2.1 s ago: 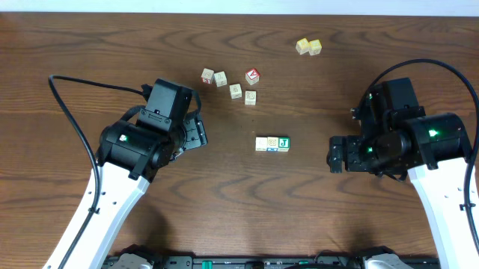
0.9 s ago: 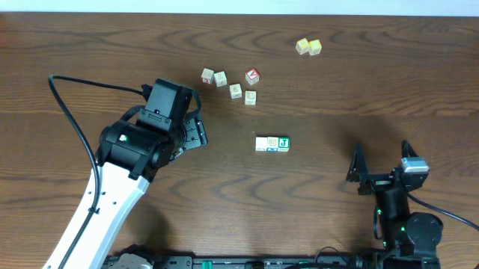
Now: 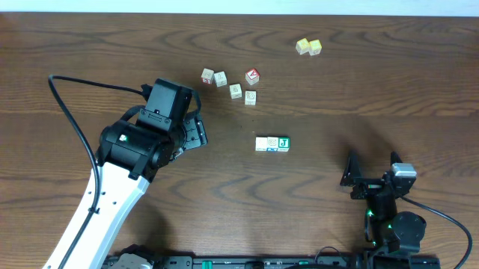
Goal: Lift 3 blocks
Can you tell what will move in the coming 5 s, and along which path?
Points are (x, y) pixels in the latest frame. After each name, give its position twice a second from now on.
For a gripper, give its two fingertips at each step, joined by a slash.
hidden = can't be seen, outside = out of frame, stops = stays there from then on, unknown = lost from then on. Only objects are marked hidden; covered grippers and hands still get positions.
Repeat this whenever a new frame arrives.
robot's left gripper: (167, 135)/(197, 127) (167, 135)/(197, 127) (167, 135)/(197, 127) (165, 140)/(195, 132) (164, 140)/(195, 133) (160, 131)/(192, 132) (138, 153)/(170, 155) (132, 150)/(164, 151) (132, 146)/(163, 148) (133, 145)/(164, 147) (134, 153)/(163, 153)

